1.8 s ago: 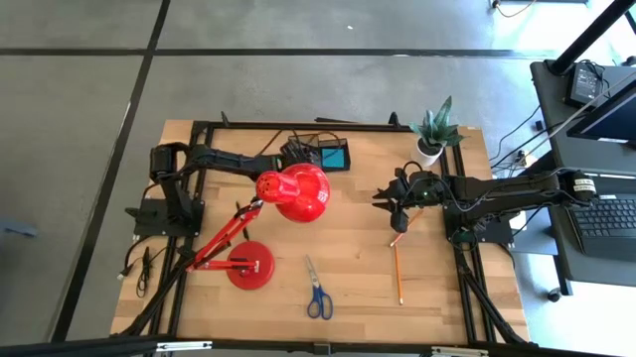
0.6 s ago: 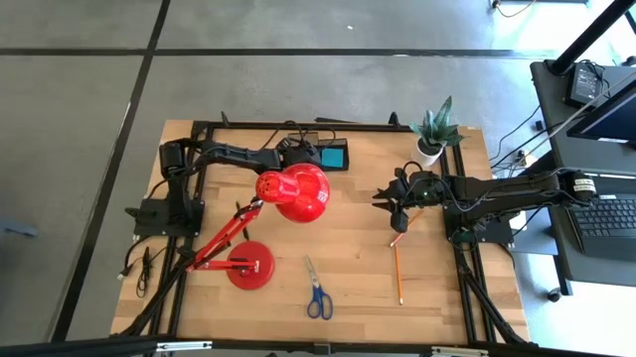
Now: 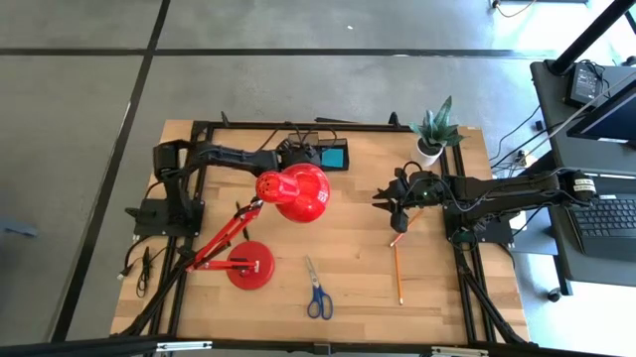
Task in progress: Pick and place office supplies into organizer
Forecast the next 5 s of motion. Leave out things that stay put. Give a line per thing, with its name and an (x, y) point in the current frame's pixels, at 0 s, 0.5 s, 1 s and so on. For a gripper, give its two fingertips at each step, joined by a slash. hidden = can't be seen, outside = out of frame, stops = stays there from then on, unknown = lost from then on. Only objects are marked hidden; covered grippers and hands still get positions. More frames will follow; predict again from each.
robot's left gripper: (308, 158)/(312, 162) (293, 185)/(296, 189) (254, 212)/(260, 215) (240, 224)/(248, 226) (240, 230)/(247, 233) (247, 224)/(249, 227) (267, 214)/(268, 216) (276, 216)/(276, 217) (296, 211)/(296, 212) (305, 170)/(305, 171) (289, 140)/(289, 141)

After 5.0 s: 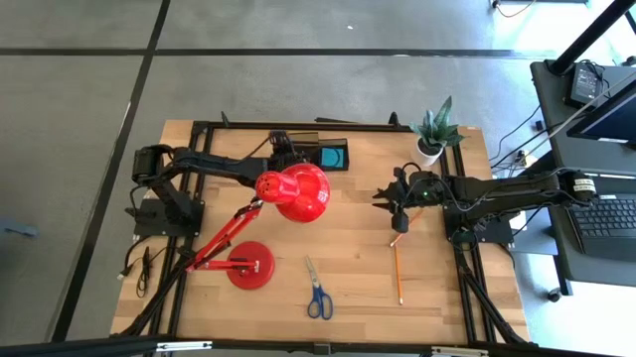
robot's left gripper: (289, 140)/(289, 141) (286, 127)/(286, 127) (288, 128)/(287, 129) (288, 127)/(287, 128) (289, 128)/(289, 129) (291, 129)/(290, 130) (293, 134)/(292, 135) (297, 133)/(295, 134) (296, 130)/(294, 133) (300, 126)/(300, 130) (316, 146)/(319, 150)

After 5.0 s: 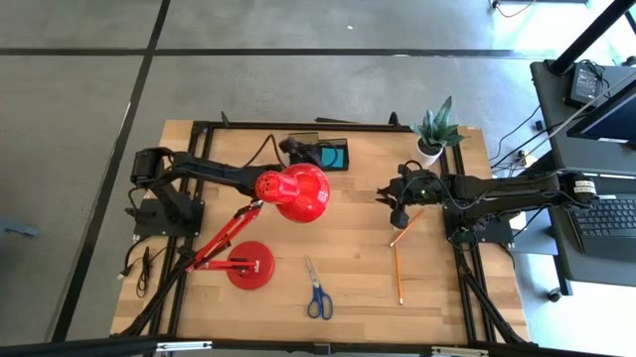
robot's left gripper: (316, 146)/(319, 150) (318, 175)/(321, 179) (297, 178)/(300, 182) (268, 174)/(272, 177) (247, 155)/(251, 158) (247, 167)/(249, 171) (262, 196)/(262, 199) (256, 193)/(256, 195) (259, 193)/(259, 195) (260, 201)/(260, 203) (260, 199)/(260, 201)
robot's right gripper: (376, 199)/(377, 193) (380, 202)/(381, 196) (382, 203)/(384, 198) (381, 203)/(383, 197) (380, 196)/(382, 191) (377, 190)/(379, 184) (376, 185)/(378, 180) stops

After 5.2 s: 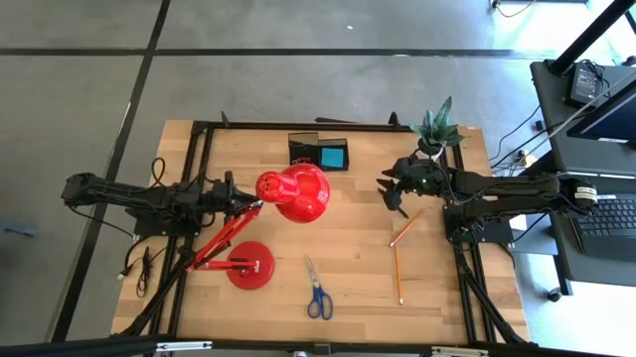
black pen: (396, 205) (396, 205) (396, 205) (396, 205) (396, 205) (396, 205) (396, 204) (376, 204) (334, 189) hidden hidden
robot's left gripper: (260, 199)/(260, 201) (260, 198)/(260, 201) (260, 197)/(260, 199) (260, 197)/(260, 199) (260, 197)/(260, 199) (260, 197)/(260, 199) (260, 197)/(260, 199) (260, 196)/(260, 199) (256, 182)/(257, 187) (259, 183)/(261, 192) (271, 184)/(273, 194)
robot's right gripper: (377, 180)/(382, 173) (378, 183)/(386, 174) (378, 194)/(386, 186) (378, 196)/(386, 188) (381, 200)/(388, 192) (382, 197)/(386, 193) (382, 195)/(384, 193) (369, 195)/(370, 193) (323, 181)/(324, 178) (316, 181)/(315, 178) (308, 179)/(308, 175)

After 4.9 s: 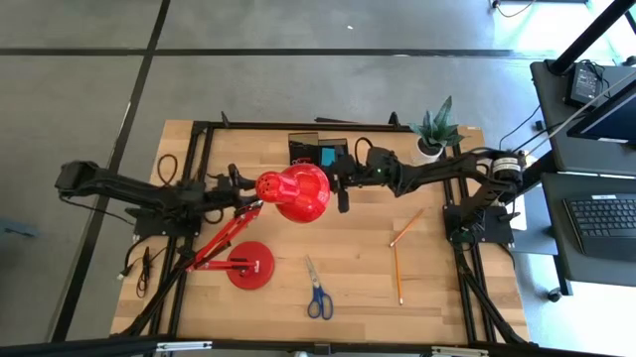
robot's left gripper: (266, 183)/(268, 192) (293, 186)/(295, 197) (301, 183)/(304, 192) (302, 182)/(304, 188) (303, 186)/(304, 188) (303, 186)/(304, 188) (303, 185)/(304, 187) (298, 160)/(299, 162) (293, 135)/(294, 136) (309, 126)/(310, 127) (306, 132)/(308, 133)
robot's right gripper: (309, 180)/(309, 176) (300, 186)/(300, 182) (298, 188)/(298, 185) (298, 188)/(298, 184) (298, 189)/(298, 185) (299, 191)/(298, 182) (302, 194)/(302, 178) (314, 197)/(314, 182) stops

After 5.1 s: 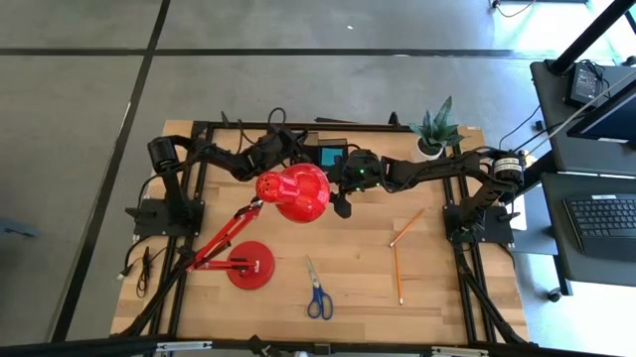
robot's left gripper: (306, 133)/(307, 135) (305, 134)/(307, 137) (305, 134)/(309, 138) (303, 141)/(306, 146) (309, 163)/(312, 169) (307, 168)/(309, 174) stops
robot's right gripper: (315, 198)/(315, 184) (315, 198)/(315, 184) (318, 200)/(318, 186) (335, 203)/(338, 191) (369, 229)/(371, 214) (373, 242)/(374, 227) (388, 245)/(384, 234) (395, 247)/(391, 239) (392, 246)/(388, 238) (391, 247)/(387, 239) (391, 247)/(389, 244)

